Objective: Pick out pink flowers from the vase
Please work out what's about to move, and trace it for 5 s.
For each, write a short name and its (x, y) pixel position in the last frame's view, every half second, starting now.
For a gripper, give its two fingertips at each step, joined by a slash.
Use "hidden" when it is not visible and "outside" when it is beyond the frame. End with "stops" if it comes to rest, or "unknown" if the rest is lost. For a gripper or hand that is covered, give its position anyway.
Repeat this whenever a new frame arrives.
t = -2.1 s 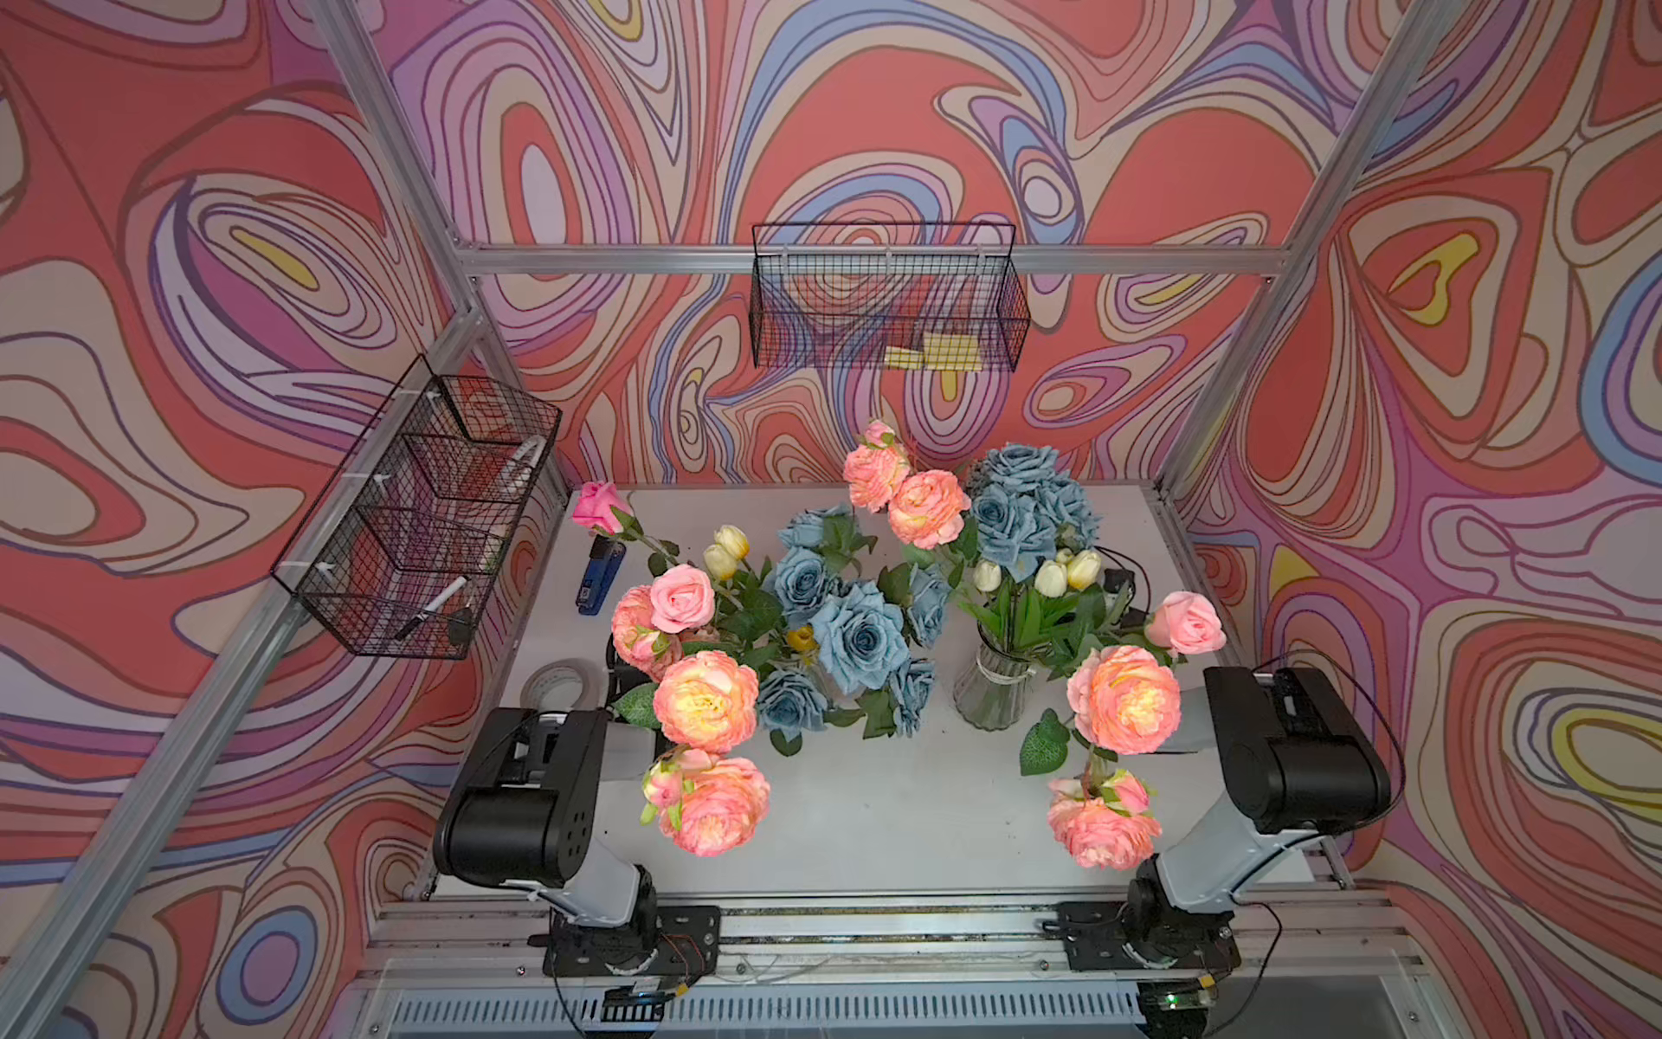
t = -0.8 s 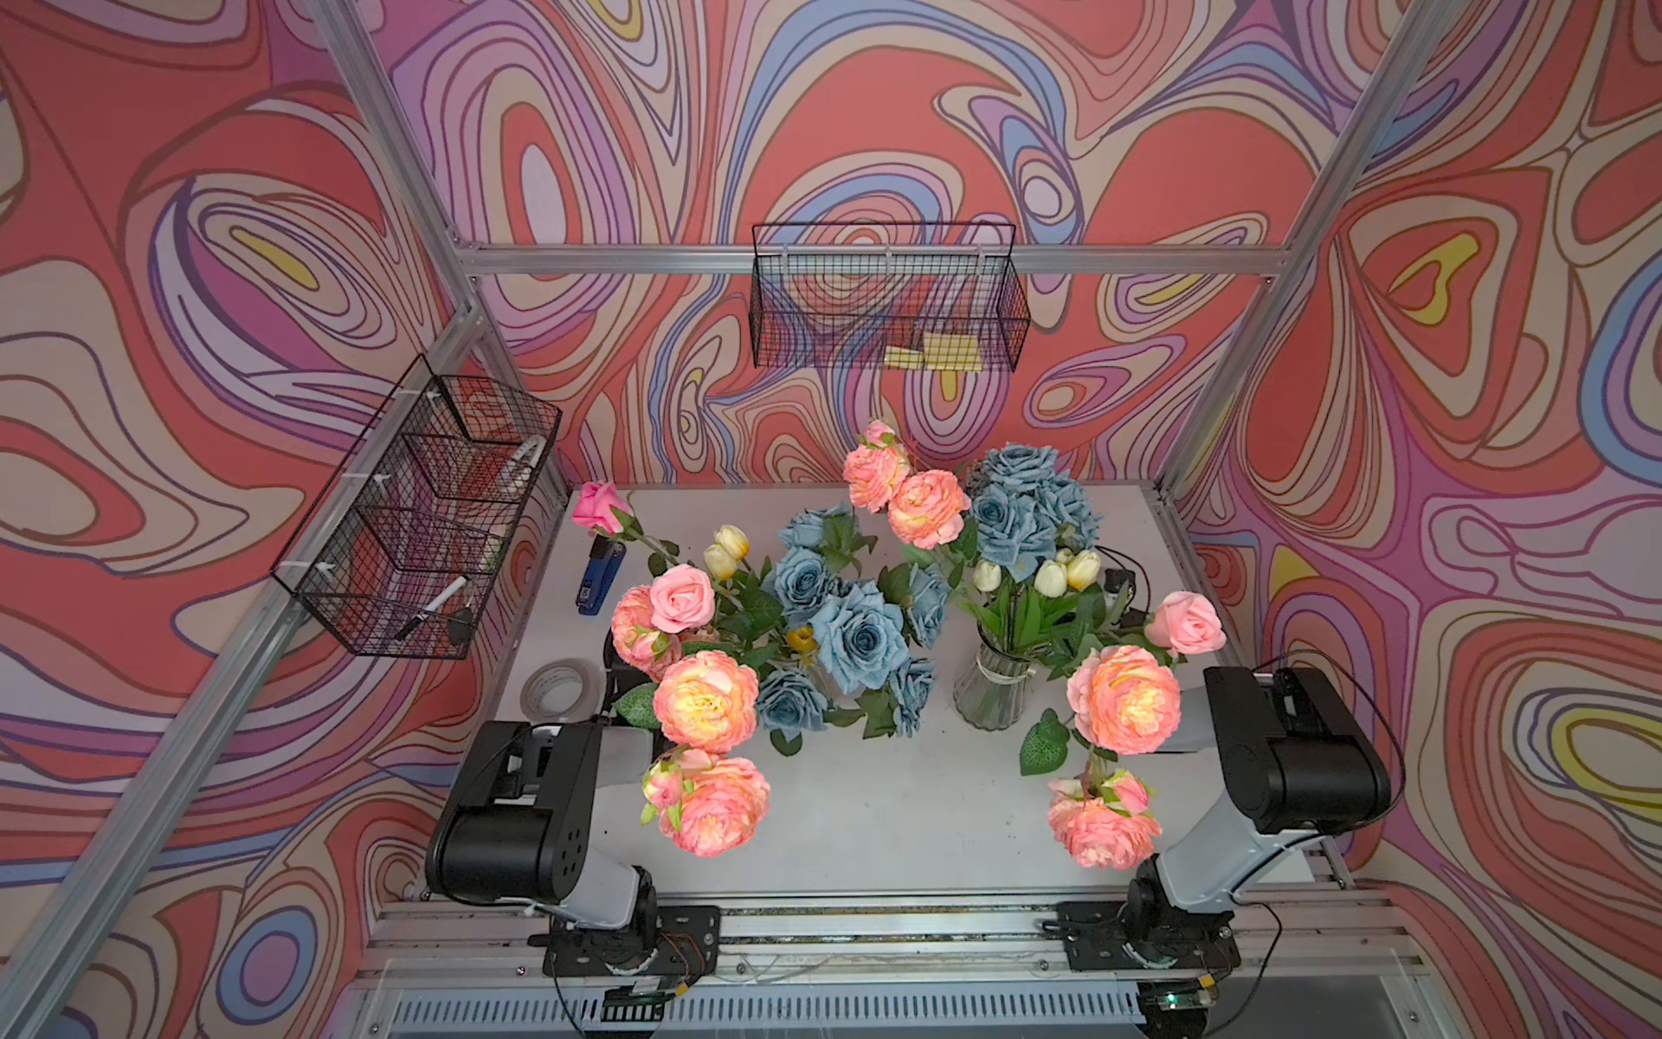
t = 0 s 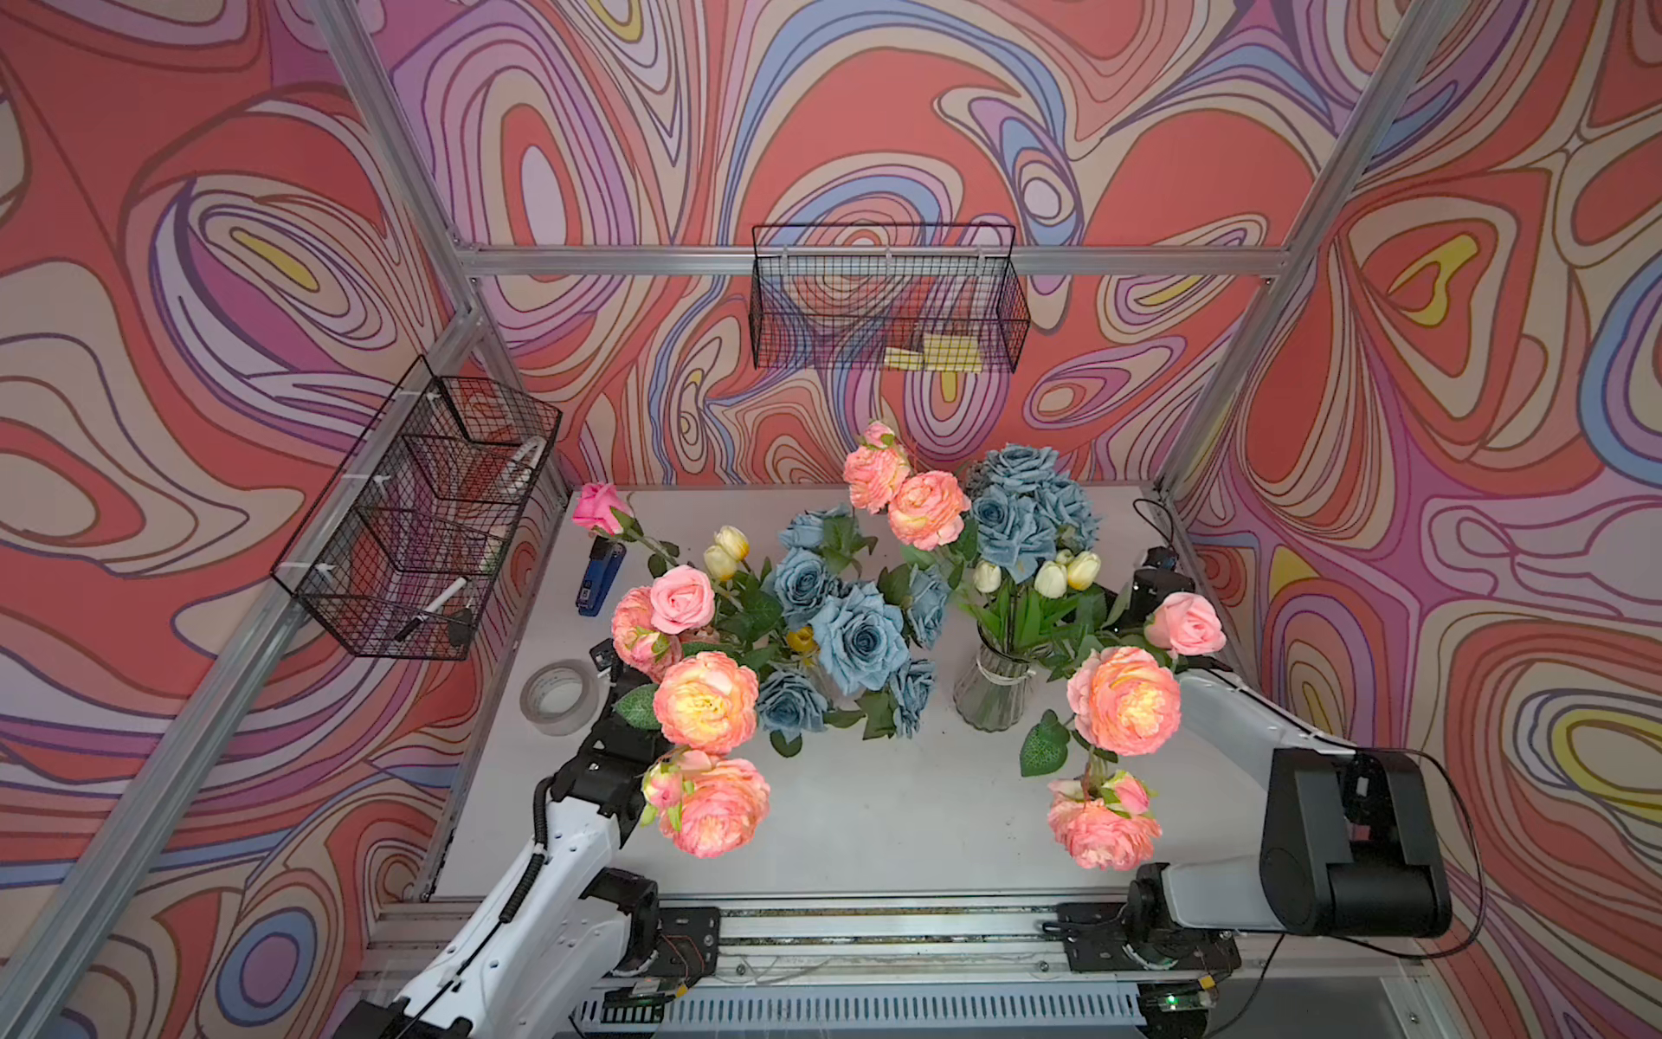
glass vase with blue roses: (802, 675) (802, 675) (802, 675) (802, 675) (802, 675) (802, 675) (802, 669) (803, 662) (806, 650) (809, 641) (814, 621)
glass vase with mixed flowers: (995, 683) (995, 683) (995, 683) (995, 683) (995, 683) (995, 683) (995, 683) (995, 682) (995, 675) (998, 660) (1001, 645)
pink peony stem: (706, 740) (721, 741) (739, 742) (735, 738) (728, 734) (690, 718) (679, 700) (708, 705) (725, 708) (720, 683) (737, 641)
pink peony stem: (680, 639) (691, 646) (690, 649) (688, 649) (685, 647) (670, 636) (667, 631) (670, 631) (680, 627) (690, 603) (701, 577)
robot's left gripper: (628, 709)/(688, 672) (675, 747)/(741, 728) (689, 735)/(754, 721) (738, 712)/(805, 726) (749, 680)/(819, 694) (748, 653)/(819, 659) (743, 635)/(814, 635) (739, 628)/(808, 623) (750, 618)/(810, 613) (764, 614)/(820, 611) (773, 592)/(822, 590)
robot's right gripper: (1070, 588)/(1126, 614) (1074, 654)/(1127, 687) (1055, 673)/(1108, 703) (1022, 698)/(1077, 718) (1017, 684)/(1073, 693) (986, 683)/(1047, 677) (982, 653)/(1048, 646) (979, 640)/(1042, 633) (976, 631)/(1025, 624) (969, 621)/(1016, 615) (963, 600)/(1010, 597)

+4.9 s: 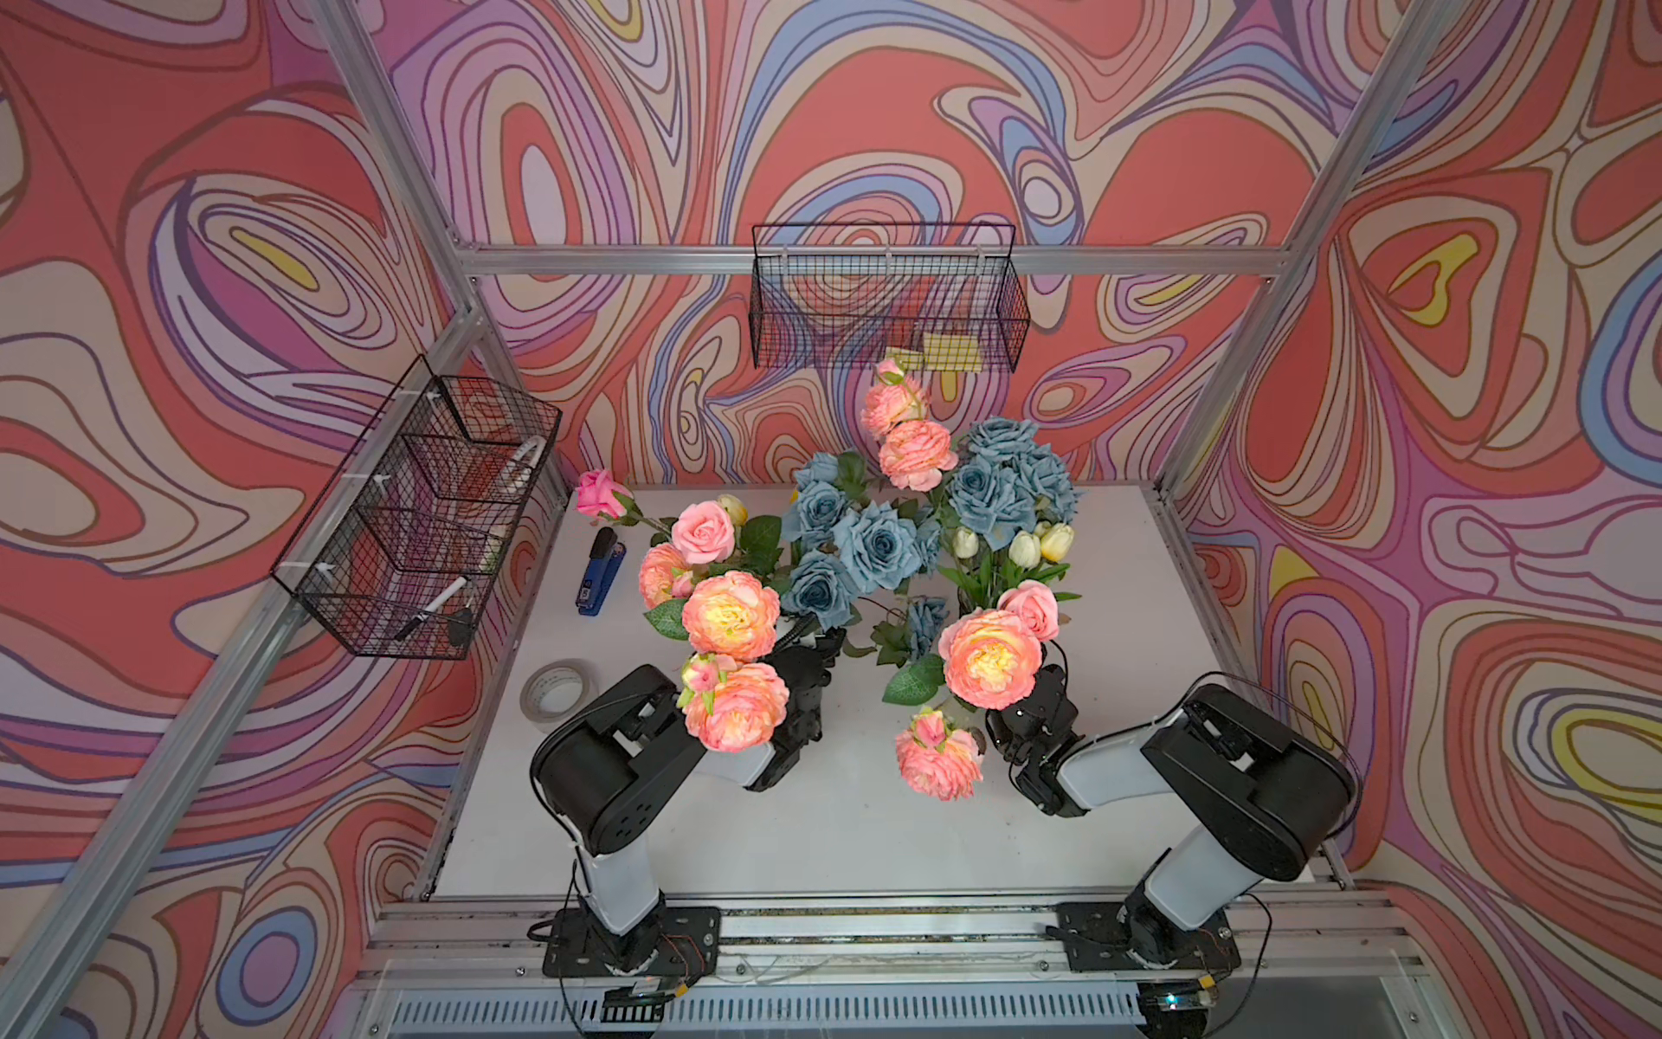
glass vase with blue roses: (813, 626) (821, 600) (834, 577) (847, 561) stops
glass vase with mixed flowers: (1000, 649) (1008, 629) (1026, 603) (1034, 579) stops
pink peony stem: (735, 649) (745, 608) (753, 558) (757, 519) (767, 501) (740, 521) (705, 494) (713, 496) (751, 509) stops
pink peony stem: (699, 584) (712, 548) (724, 509) (742, 479) (756, 464) stops
robot's left gripper: (772, 598)/(821, 596) (781, 573)/(828, 571) (799, 544)/(844, 543) (825, 528)/(870, 530) (833, 521)/(878, 524) (830, 521)/(885, 523) (805, 538)/(866, 539) (812, 536)/(872, 539) (798, 564)/(859, 569) (786, 610)/(846, 619) (769, 567)/(829, 572)
robot's right gripper: (963, 605)/(1010, 601) (991, 578)/(1037, 580) (1022, 553)/(1067, 560) (1039, 526)/(1082, 534) (1031, 509)/(1073, 516) (1028, 509)/(1078, 517) (1030, 515)/(1092, 525) (1025, 547)/(1086, 555) (1021, 594)/(1081, 603) (1002, 603)/(1058, 610) (990, 636)/(1035, 642)

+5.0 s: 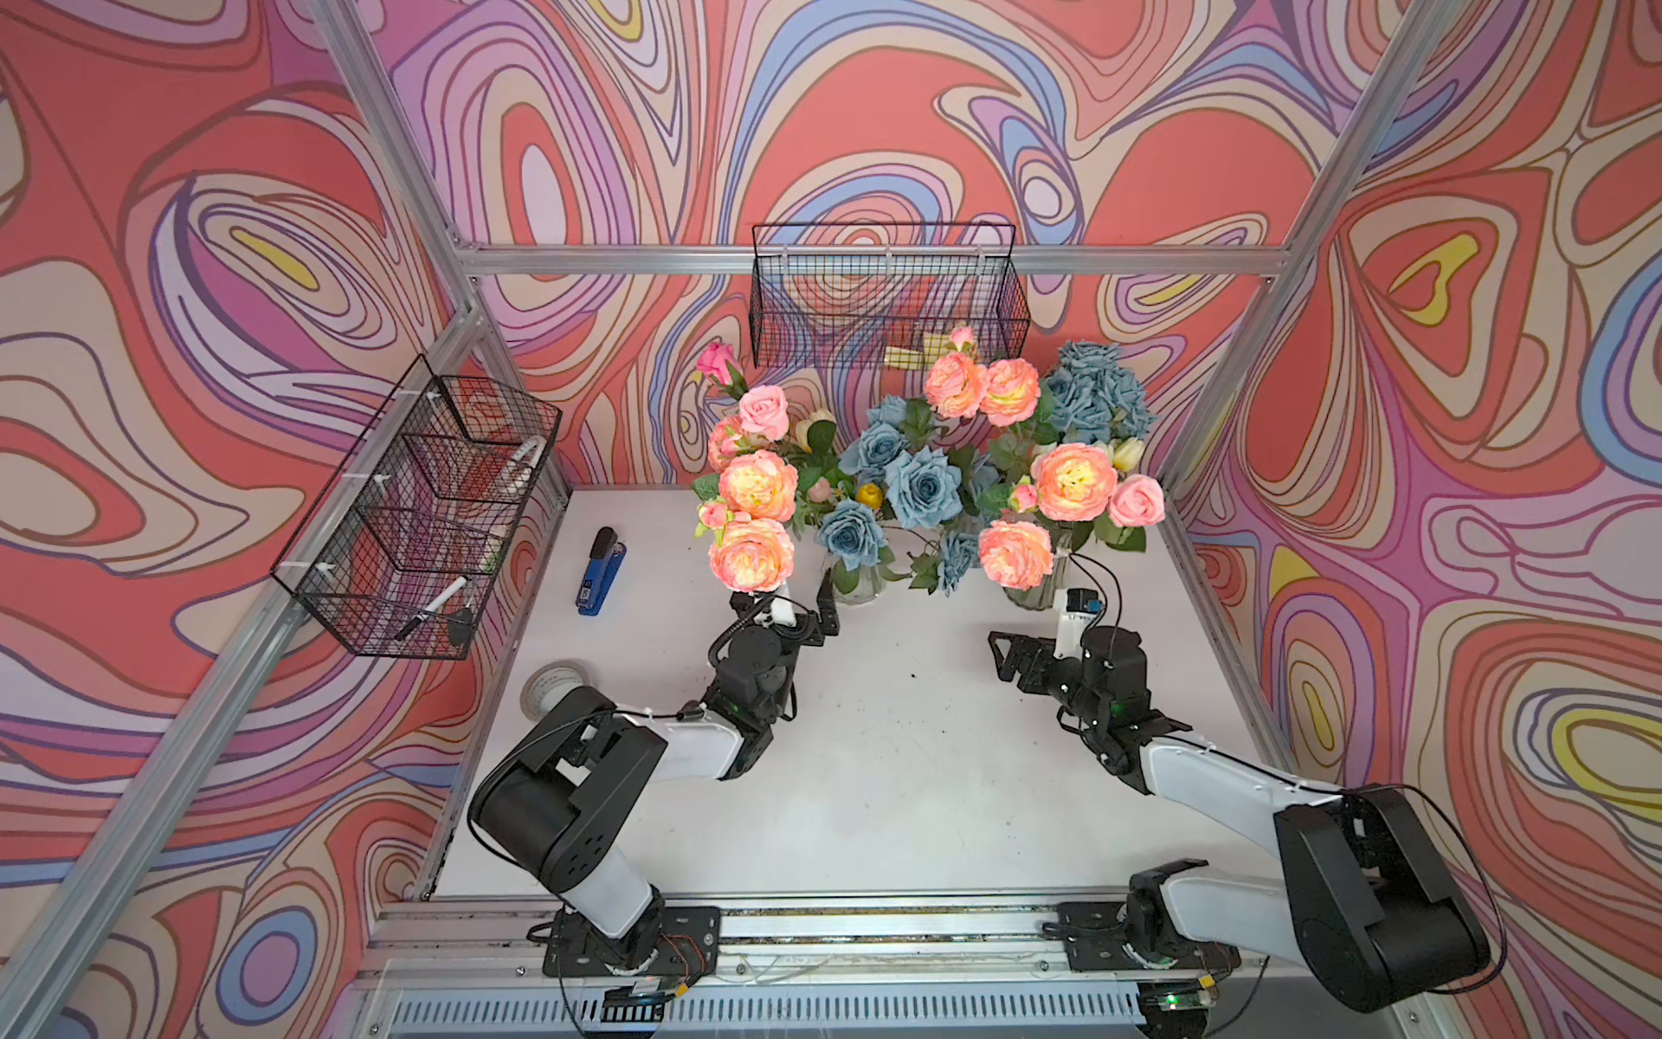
pink peony stem: (761, 517) (761, 517) (761, 517) (761, 522) (761, 517) (754, 491) (726, 434) (660, 346) (600, 323) (554, 333) (601, 363)
robot's left gripper: (769, 567)/(829, 571) (775, 531)/(811, 534) (805, 525)/(834, 533) (810, 502)/(836, 509) (816, 504)/(829, 507) (811, 491)/(814, 492) (807, 450)/(810, 451) (799, 390)/(802, 391) (780, 372)/(783, 373) (792, 410)/(795, 411) (814, 438)/(817, 441)

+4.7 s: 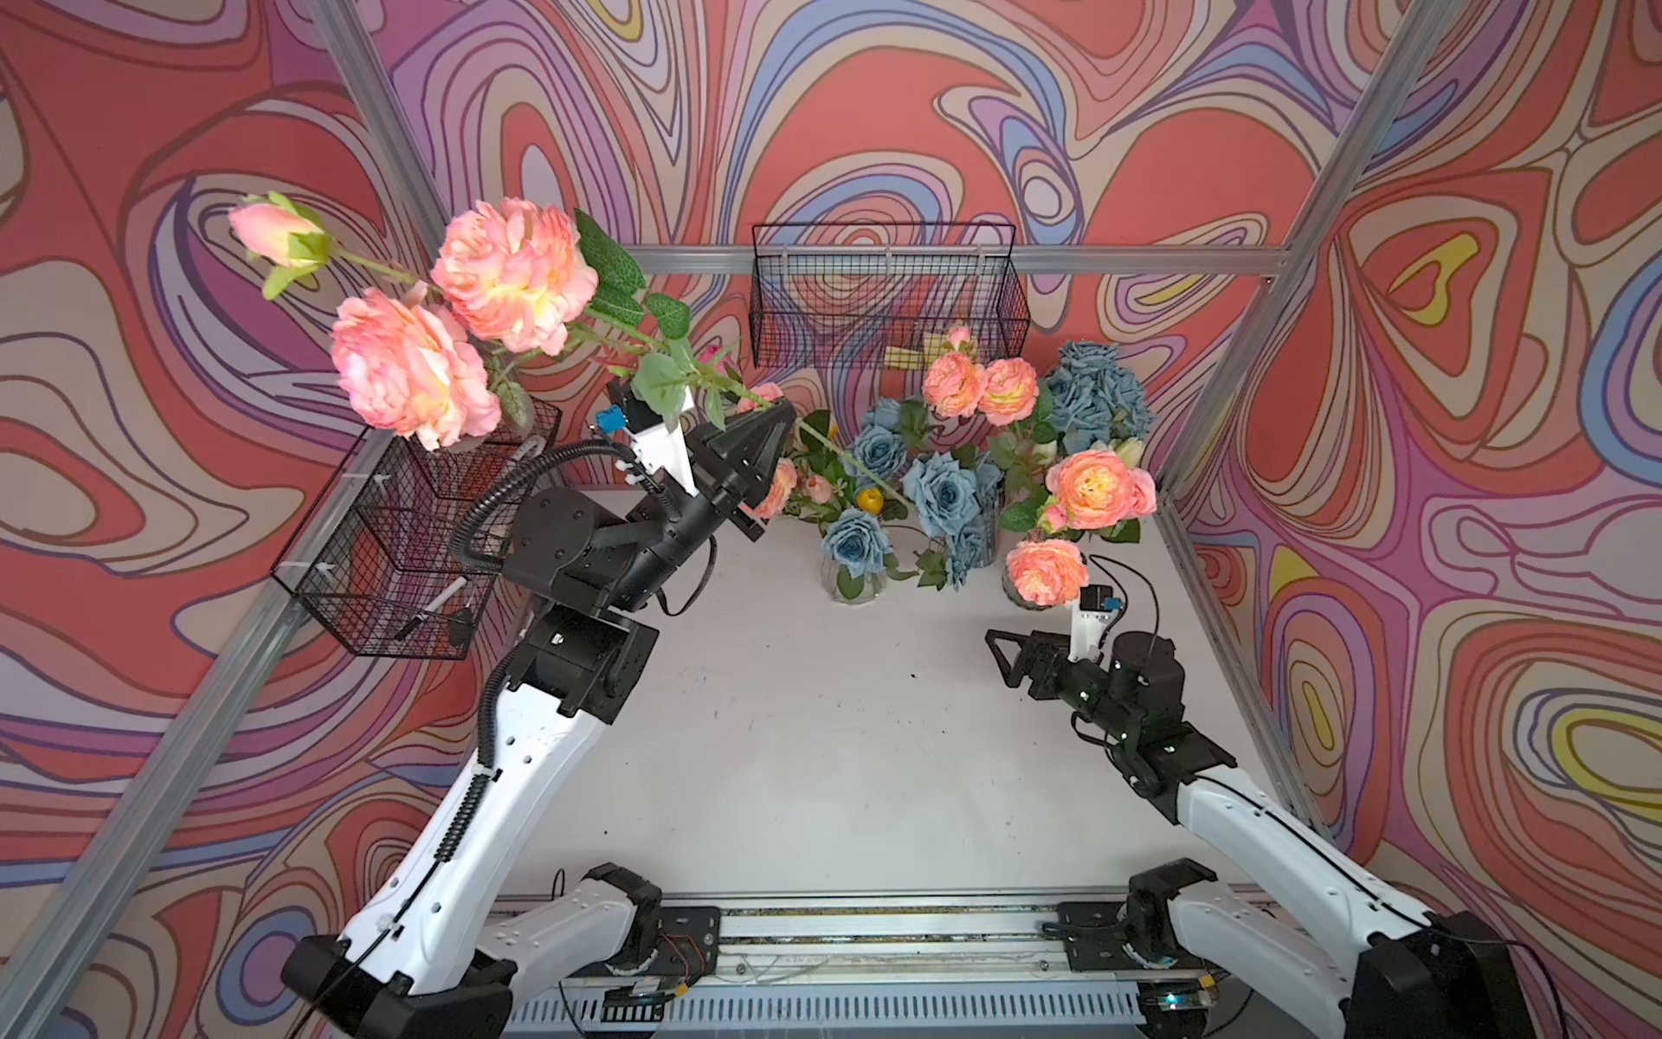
pink peony stem: (530, 330) (649, 385) (768, 441) (809, 476) (831, 505) (772, 530) (719, 552) (703, 575) (711, 594) (727, 603) (737, 615)
robot's left gripper: (790, 404)/(793, 406) (838, 483)/(840, 486) (885, 528)/(886, 530) (915, 593)/(916, 595) (912, 604)/(914, 606) (867, 605)/(869, 606) (814, 626)/(816, 627) (783, 624)/(785, 624) (775, 630)/(777, 628) (787, 640)/(788, 638) (784, 654)/(786, 652)
robot's right gripper: (988, 634)/(1029, 636) (978, 635)/(1017, 631) (957, 638)/(982, 629) (957, 638)/(971, 622) (941, 646)/(953, 628) (934, 655)/(957, 643) (939, 660)/(969, 652) (937, 663)/(969, 655) stops

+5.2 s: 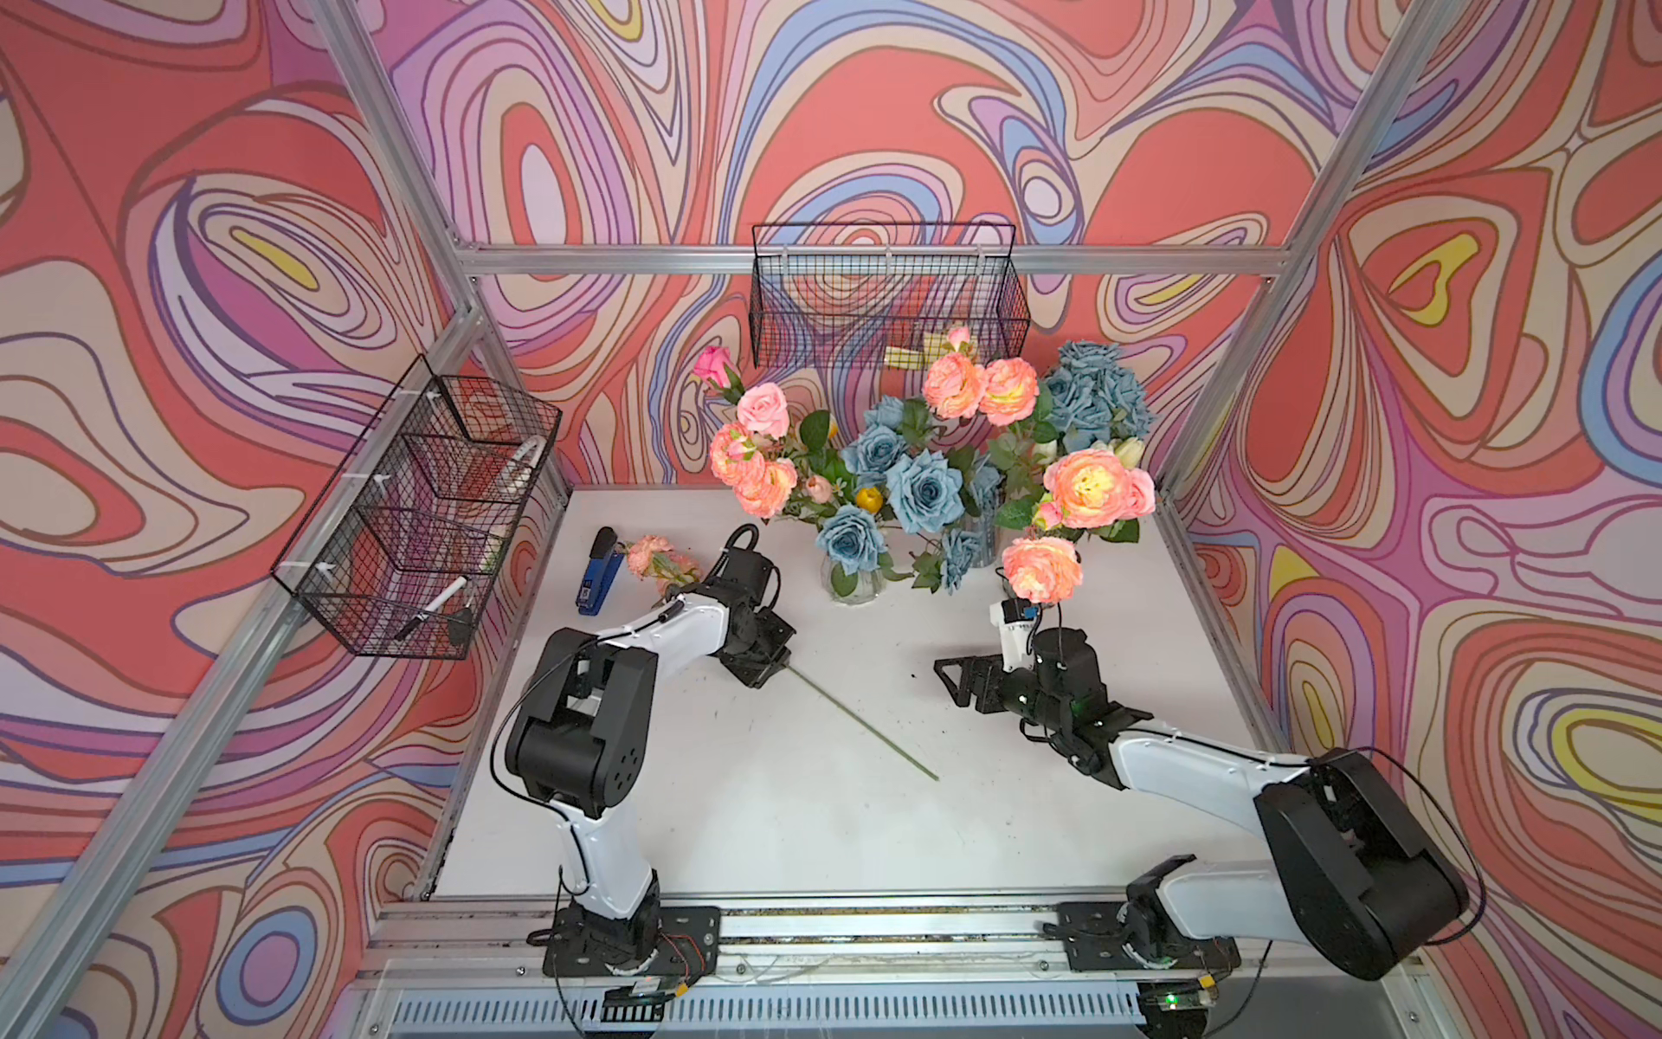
robot's left gripper: (782, 664)/(784, 662) (788, 665)/(790, 662) (781, 677)/(799, 656) (764, 672)/(795, 643) (755, 665)/(792, 639) (757, 578)/(803, 562) (783, 552)/(822, 553) (792, 531)/(825, 534) (803, 514)/(831, 515) (810, 502)/(828, 503) (817, 499)/(822, 499)

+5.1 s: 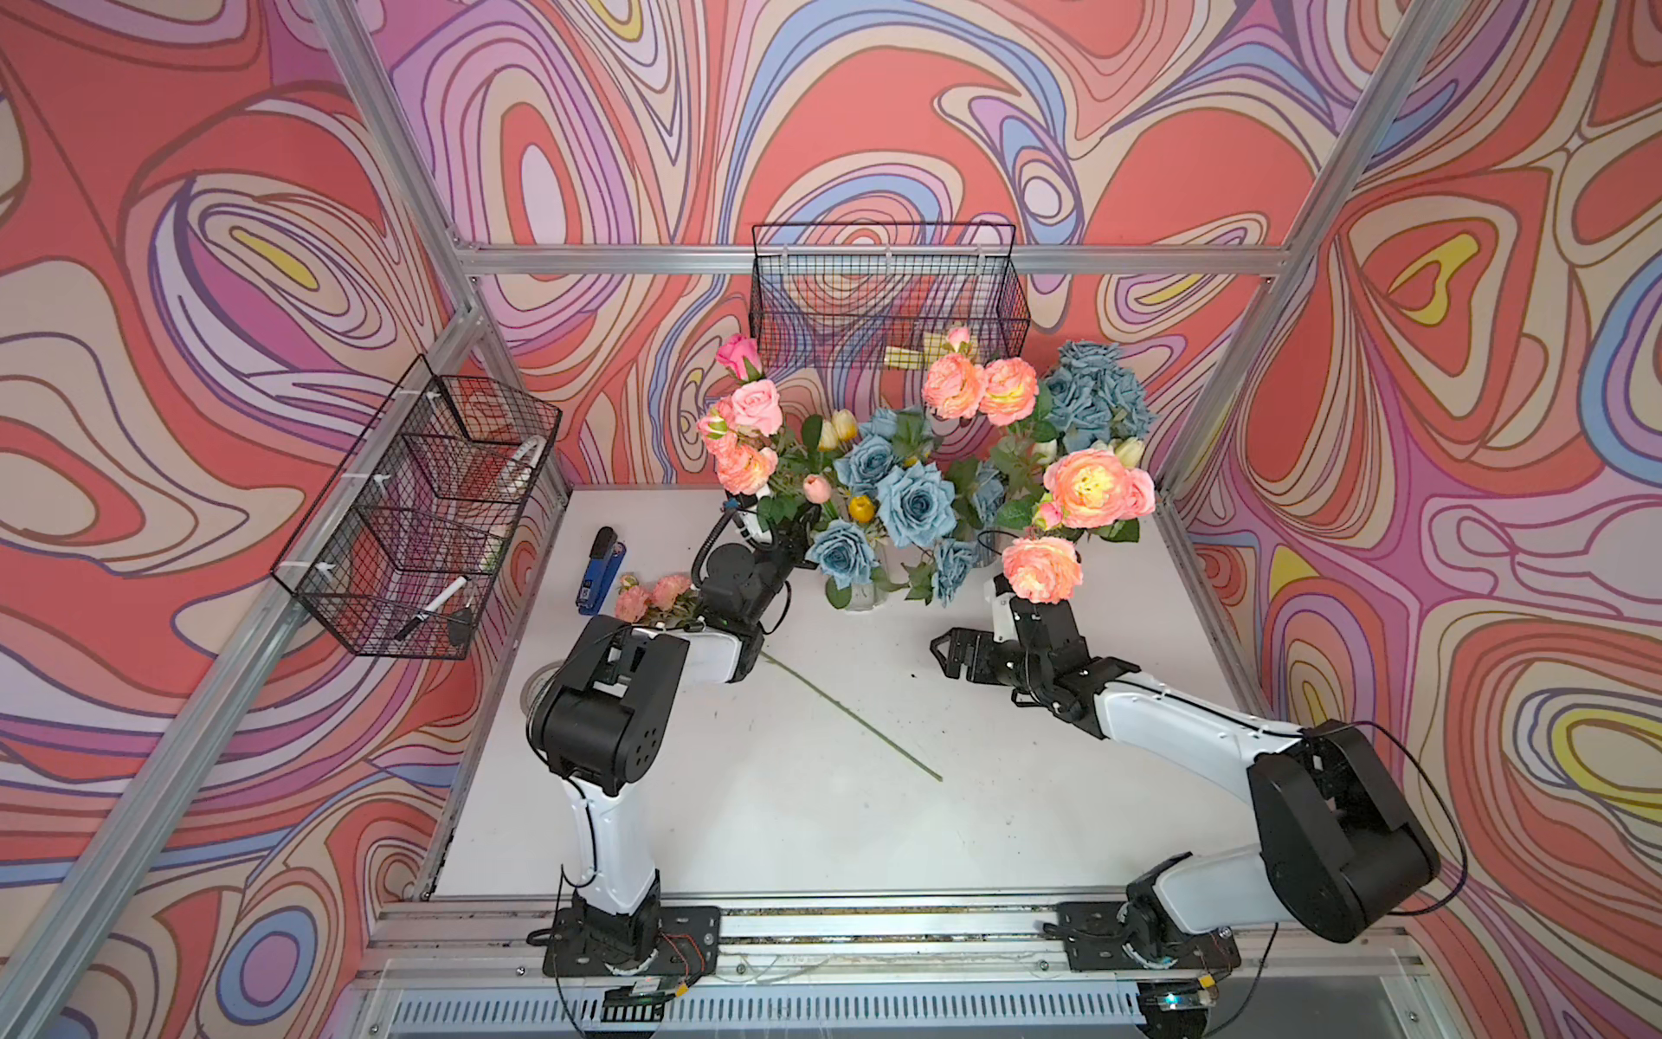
pink peony stem: (764, 470) (759, 460) (756, 447) (754, 419) (752, 378) (741, 323) (686, 277) (604, 241) (556, 205) (598, 355) (649, 504)
robot's left gripper: (817, 499)/(821, 499) (818, 491)/(822, 492) (808, 474)/(813, 475) (811, 458)/(820, 459) (803, 436)/(807, 436) (796, 381)/(800, 381) (758, 323)/(764, 323) (700, 319)/(706, 319) (669, 321)/(676, 320) (626, 425)/(632, 423) (695, 569)/(700, 567)
robot's right gripper: (932, 645)/(981, 651) (935, 646)/(984, 650) (935, 640)/(984, 645) (936, 638)/(984, 641) (938, 639)/(986, 641) (934, 630)/(981, 629) (927, 633)/(972, 629) (907, 636)/(955, 626) (872, 622)/(920, 604) (844, 595)/(894, 573) (834, 565)/(886, 547)

